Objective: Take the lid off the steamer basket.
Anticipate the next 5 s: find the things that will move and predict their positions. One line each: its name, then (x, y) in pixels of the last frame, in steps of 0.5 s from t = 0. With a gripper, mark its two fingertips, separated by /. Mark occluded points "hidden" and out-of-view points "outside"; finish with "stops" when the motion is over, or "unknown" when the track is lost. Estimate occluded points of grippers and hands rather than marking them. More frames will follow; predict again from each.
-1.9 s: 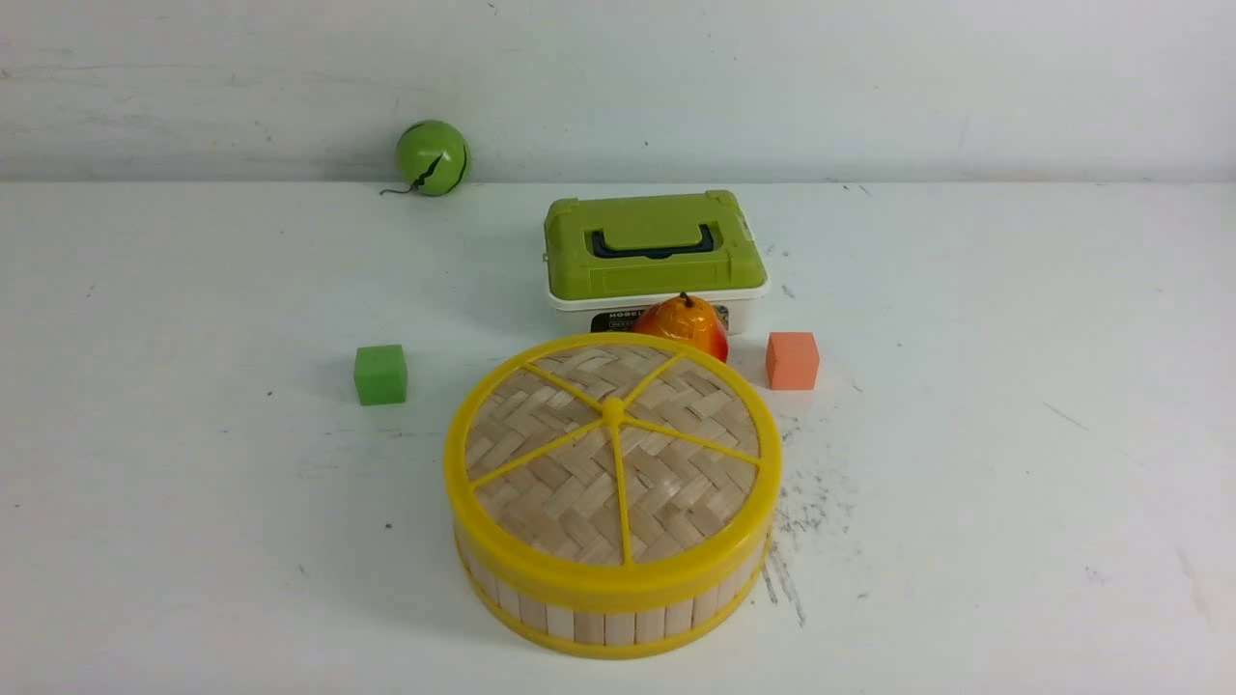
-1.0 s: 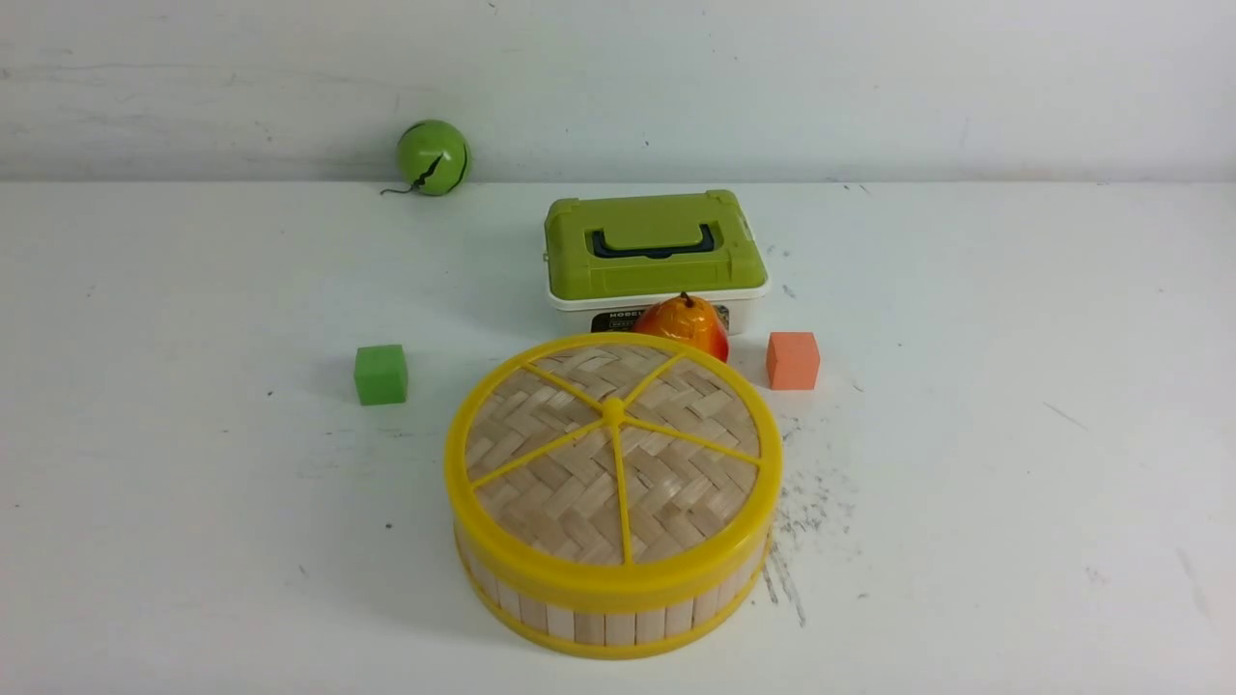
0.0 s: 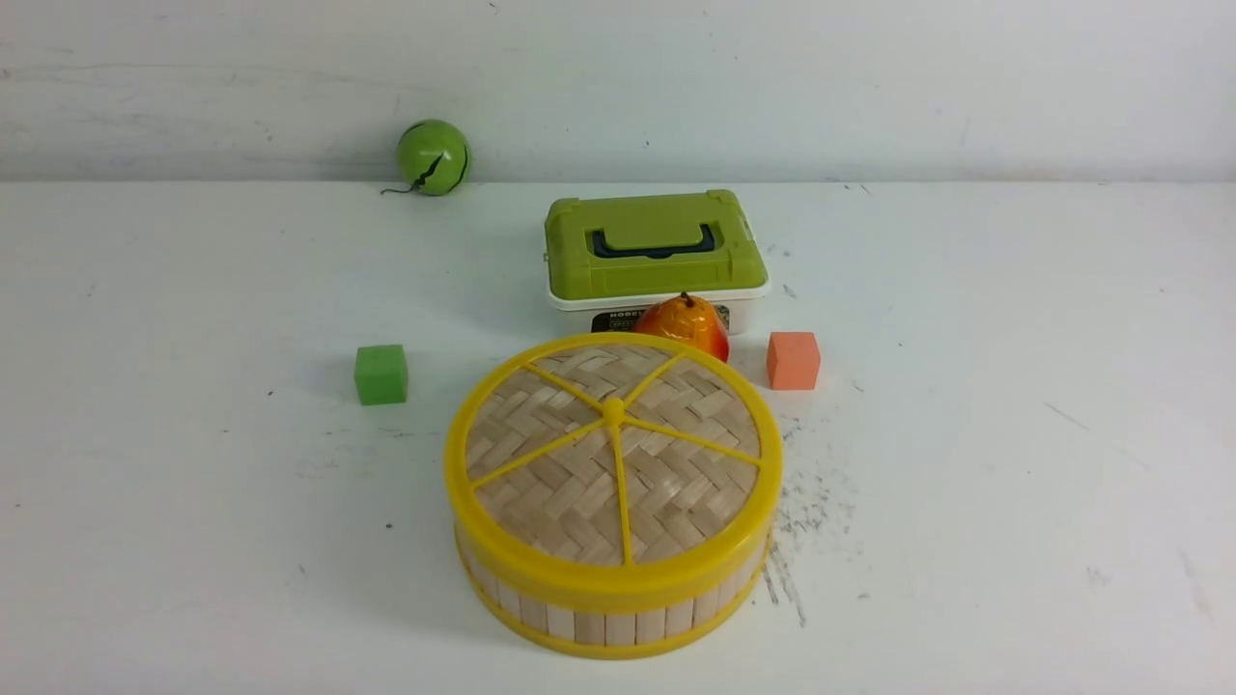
yellow-rimmed woven steamer lid: (614, 461) (614, 461) (614, 461) (614, 461) (614, 461) (614, 461) (614, 461) (615, 461) (714, 470) (876, 485) (1039, 499)
robot's right gripper: outside outside outside outside (1173, 391)/(1174, 391) (796, 368)/(800, 365) (597, 400)/(641, 363) (590, 418)/(620, 393) (596, 366)/(610, 355) (853, 214)/(870, 203) (1089, 428)/(1109, 424)

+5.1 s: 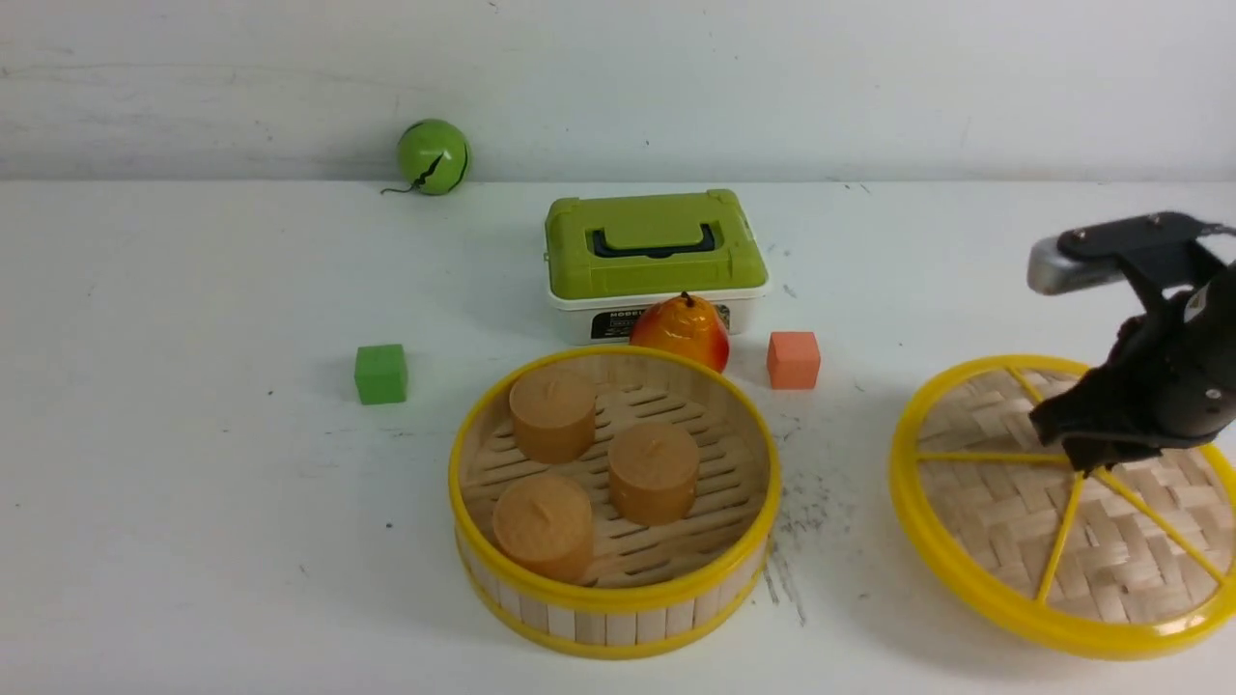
yellow-rimmed woven steamer lid: (1072, 502) (1010, 523) stops
robot's right gripper: (1077, 446)/(1095, 442) (1007, 477)/(1027, 475) (1084, 320)/(1153, 312) outside outside outside outside outside stops

